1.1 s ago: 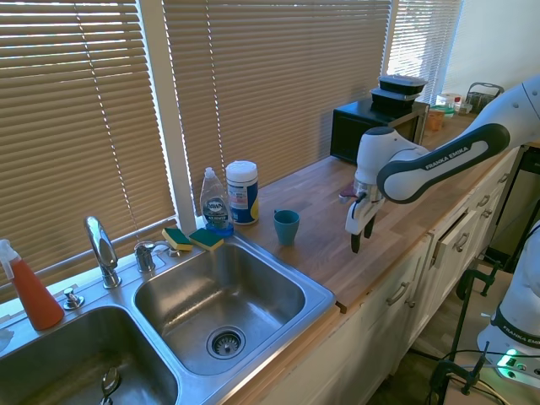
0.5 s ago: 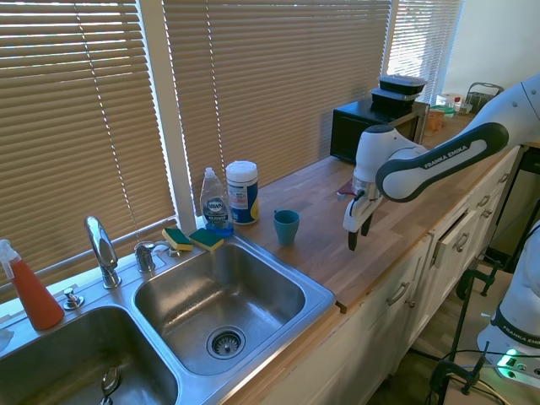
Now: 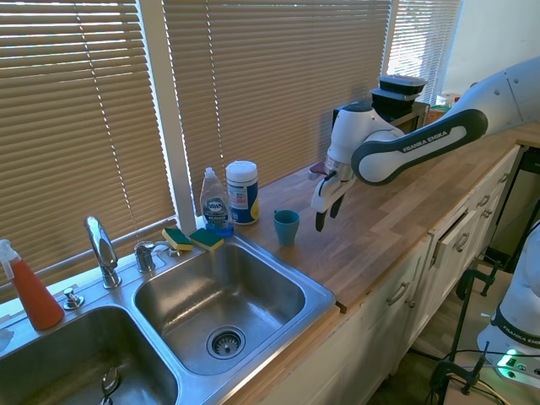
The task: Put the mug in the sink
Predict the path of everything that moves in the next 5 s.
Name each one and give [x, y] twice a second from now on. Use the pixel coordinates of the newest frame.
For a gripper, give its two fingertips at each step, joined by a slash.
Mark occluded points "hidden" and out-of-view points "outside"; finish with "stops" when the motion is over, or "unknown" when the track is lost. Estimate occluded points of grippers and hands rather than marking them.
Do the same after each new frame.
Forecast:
teal mug: [286, 227] [286, 227] [286, 227] [286, 227] [286, 227] [285, 227] [276, 231] [258, 239] [238, 263] [224, 295] [223, 303]
gripper: [331, 218]/[319, 231] [300, 213]/[285, 224] [284, 224]/[268, 236] [283, 232]/[267, 243] [281, 234]/[271, 241] [278, 234]/[274, 236] [269, 227]/[269, 227] [247, 250]/[246, 250] [223, 272]/[222, 272] [214, 308]/[214, 308] [215, 324]/[214, 324]

